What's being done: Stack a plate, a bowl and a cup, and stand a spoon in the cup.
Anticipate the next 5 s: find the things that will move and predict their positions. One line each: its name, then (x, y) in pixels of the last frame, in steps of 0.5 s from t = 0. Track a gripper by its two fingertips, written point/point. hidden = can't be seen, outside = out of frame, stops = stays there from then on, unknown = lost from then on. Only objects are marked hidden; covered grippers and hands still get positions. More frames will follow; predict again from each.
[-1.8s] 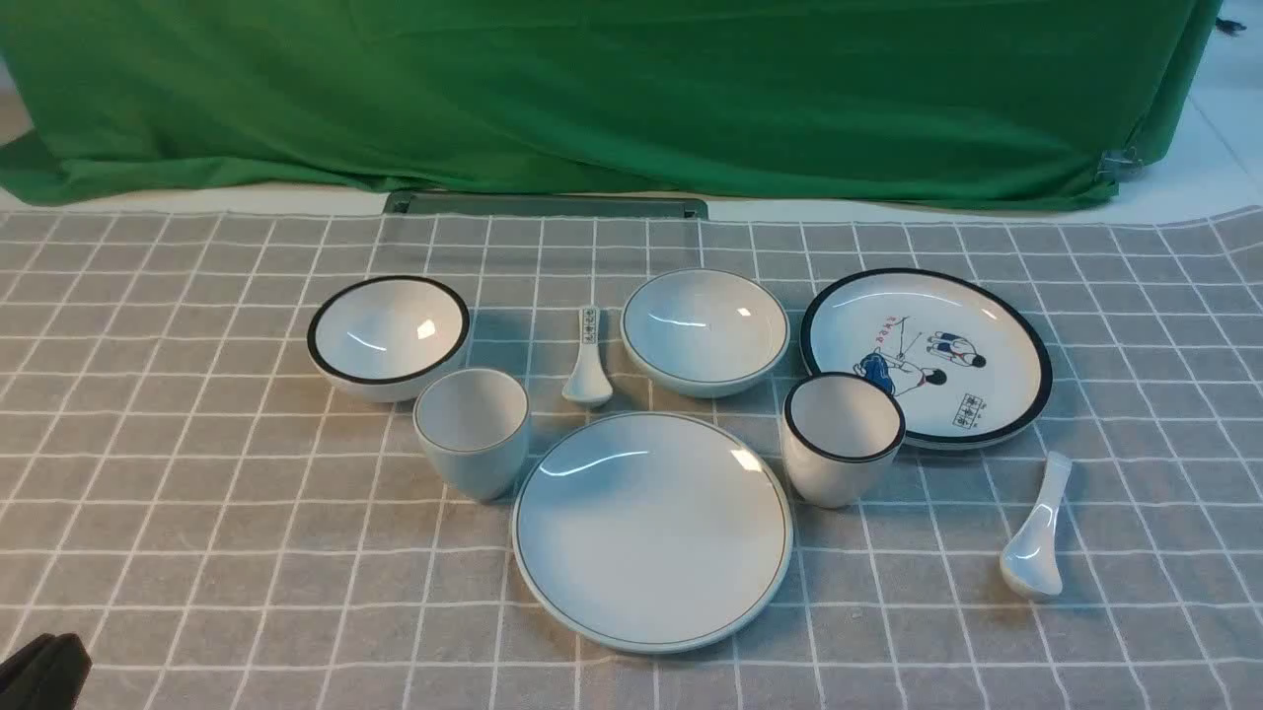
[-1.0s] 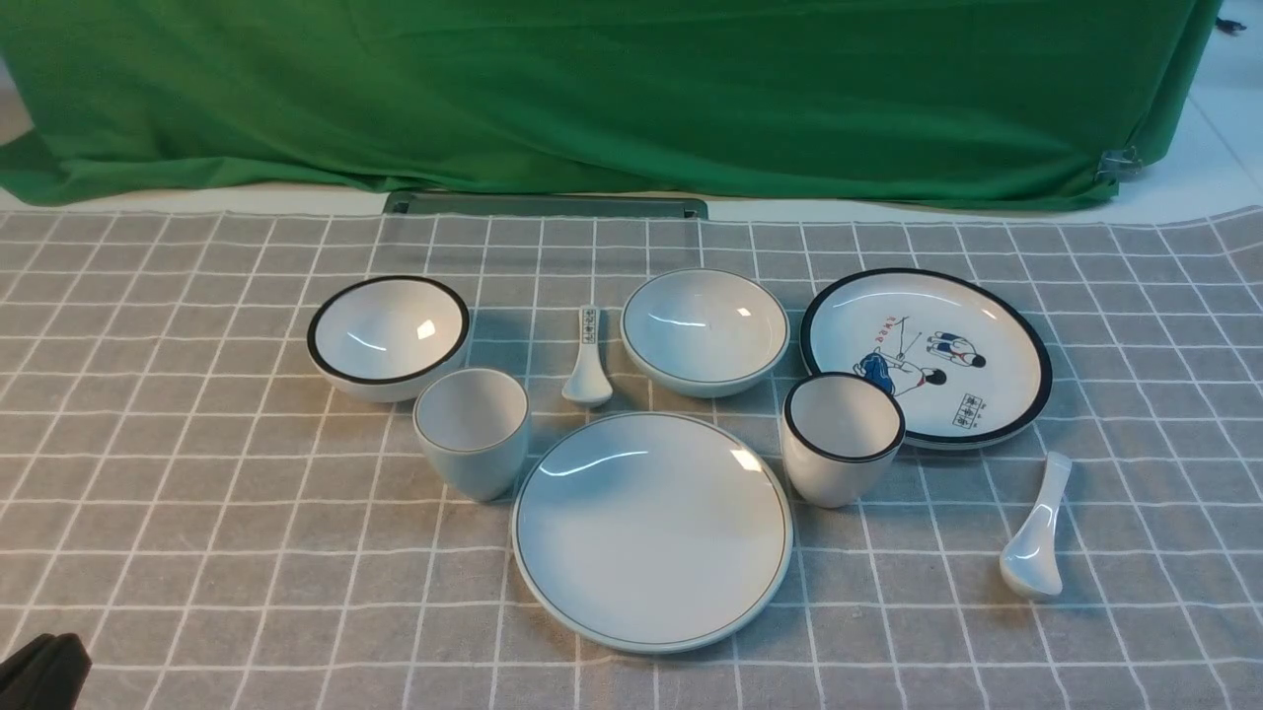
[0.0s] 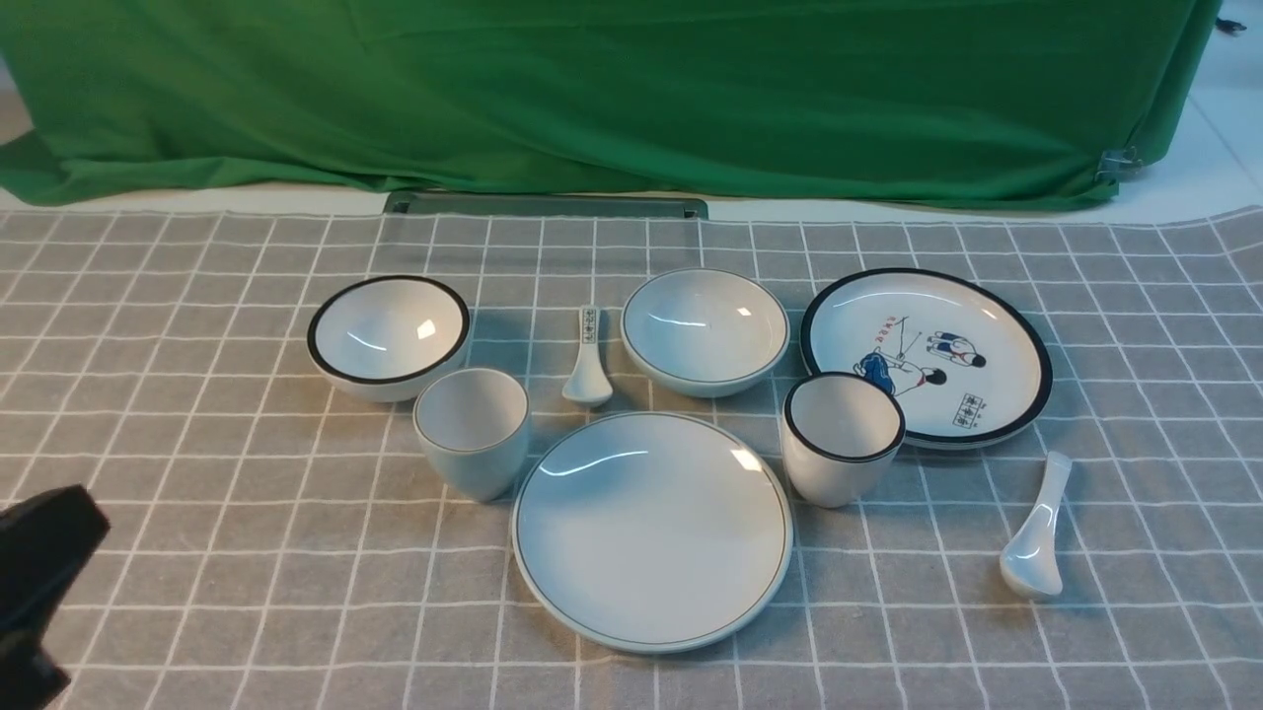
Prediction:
white bowl with thin rim line: (705, 333) (705, 333) (705, 333) (705, 333) (705, 333) (707, 333) (721, 326) (714, 385) (684, 471) (656, 498) (645, 505)
robot's left gripper: (25, 500)/(28, 499) (306, 456)/(309, 457) (337, 470)/(340, 472) (273, 399)/(276, 401) (75, 385)/(79, 388) (83, 405)/(87, 408) (94, 433)/(98, 436) (85, 466)/(89, 469) (84, 478)/(88, 481) stops
robot's right gripper: outside outside outside (988, 380)/(999, 373) (709, 367)/(751, 333) (613, 380)/(656, 346) (658, 378)/(674, 363) (572, 339)/(580, 330) (614, 577)/(621, 565) (570, 550)/(577, 538) (557, 597)/(606, 530)

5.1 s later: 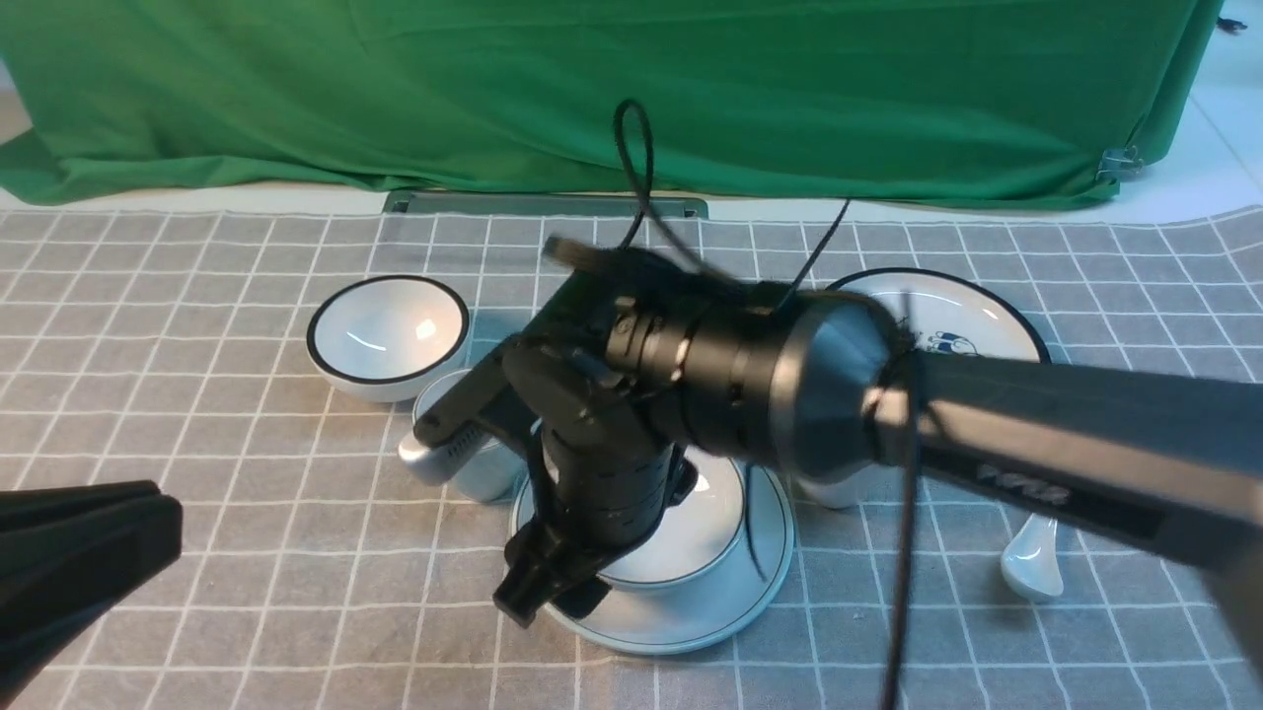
white cup with thin rim line: (472, 432) (472, 432) (472, 432) (472, 432) (539, 423) (596, 441) (620, 459) (634, 464) stops
robot's left gripper: (91, 481)/(95, 484) (329, 494)/(332, 496) (484, 374)/(503, 395) (472, 418)/(503, 461) (487, 410)/(489, 414) (642, 470)/(644, 474) (661, 471)/(664, 476) (663, 408)/(697, 459) (615, 203)/(620, 208) (321, 403)/(322, 404) (299, 444)/(300, 446)
robot's right gripper: (557, 591)/(613, 519) (808, 473)/(815, 463) (1019, 582)/(1029, 569) (1061, 627)/(1074, 610) (1079, 639)/(1093, 621) (1168, 623)/(1185, 604) (1179, 629)/(1204, 603) (1189, 532)/outside (1099, 510)/(1179, 498) (1003, 487)/(1078, 495) (1008, 479)/(1083, 490)

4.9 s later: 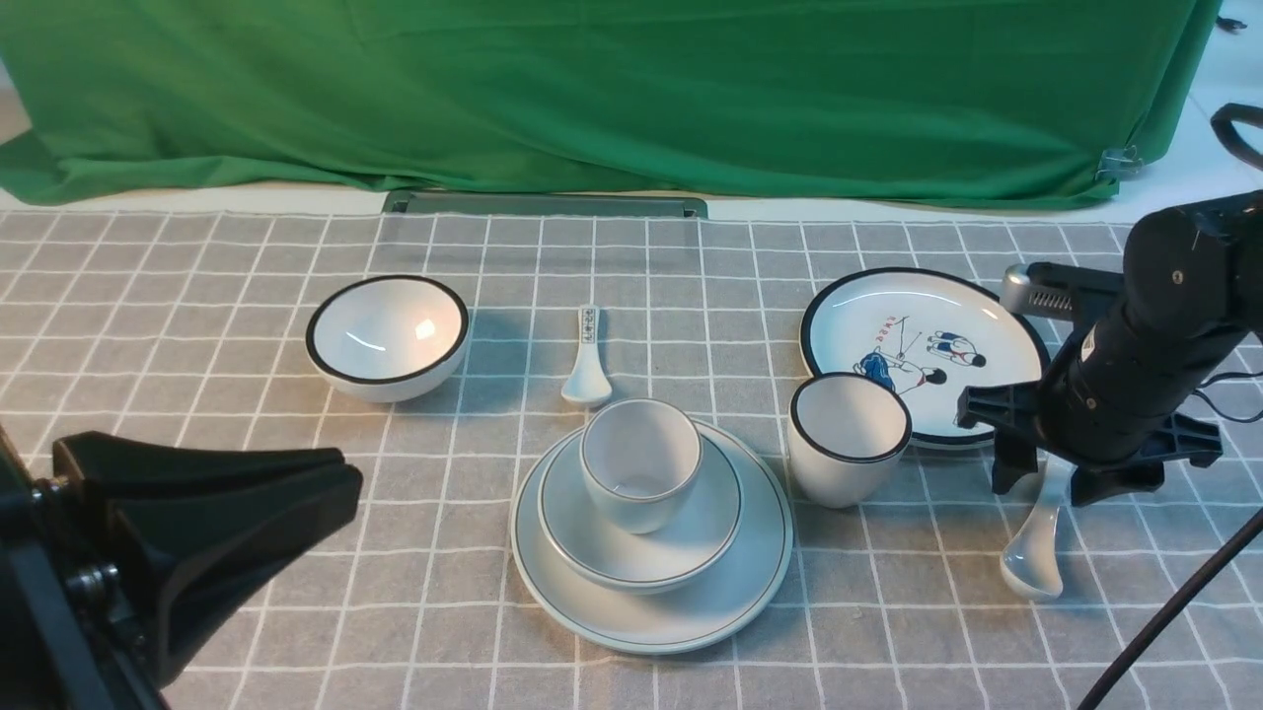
plain white ceramic spoon: (1036, 532) (1036, 532) (1064, 540) (907, 473) (749, 405) (627, 364) (633, 406) stops
robot's left gripper: (298, 444)/(300, 446) (299, 446)/(300, 448) (299, 447)/(300, 449) (295, 430)/(297, 432) (292, 419)/(294, 421) (291, 418)/(292, 420) (290, 416)/(291, 418) (121, 477)/(123, 479) (220, 618)/(222, 620) (263, 696)/(265, 698) (263, 699)/(264, 701)
robot's right gripper: (1001, 480)/(1076, 490) (1005, 499)/(1078, 511) (1032, 504)/(1057, 504) (790, 365)/(815, 357) (605, 283)/(629, 273) (599, 322)/(621, 310) (590, 341)/(636, 316) (810, 501)/(821, 490) (927, 583)/(937, 573) (1196, 565)/(1199, 563) outside

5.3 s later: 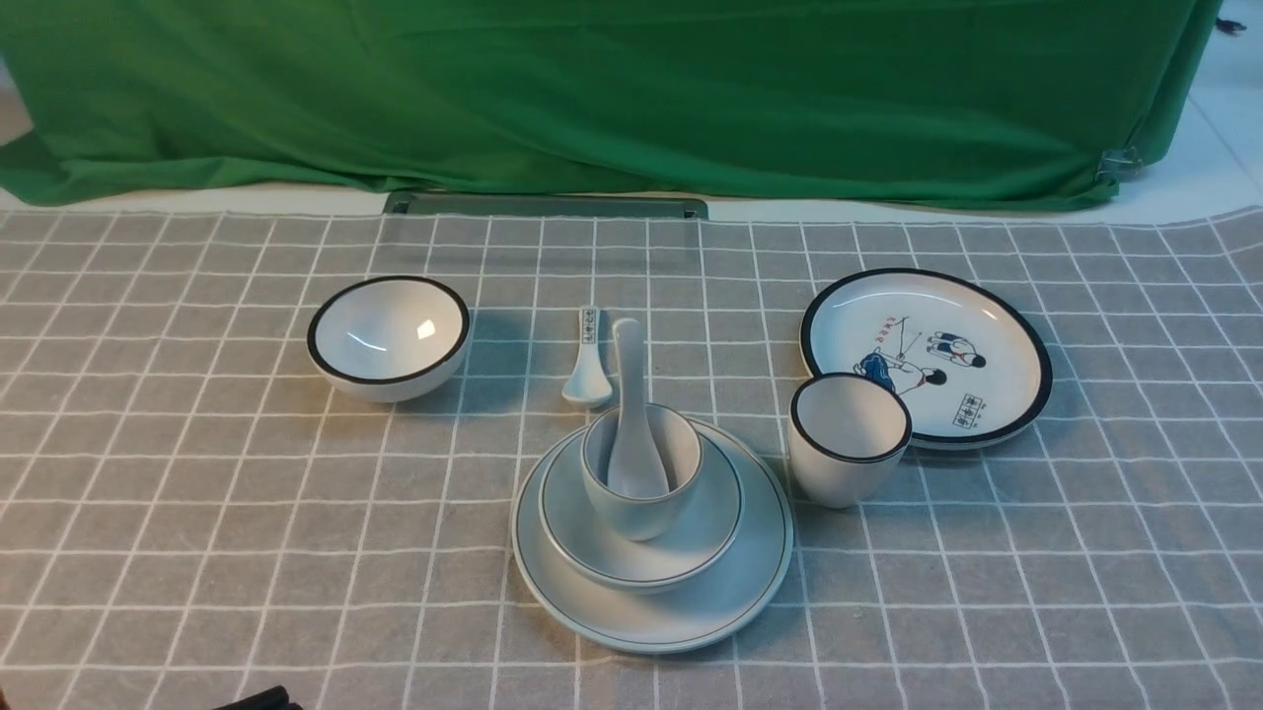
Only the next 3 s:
robot's left gripper: (263, 699)/(264, 701) (263, 699)/(264, 701) (235, 675)/(237, 677) (38, 643)/(41, 643) stops

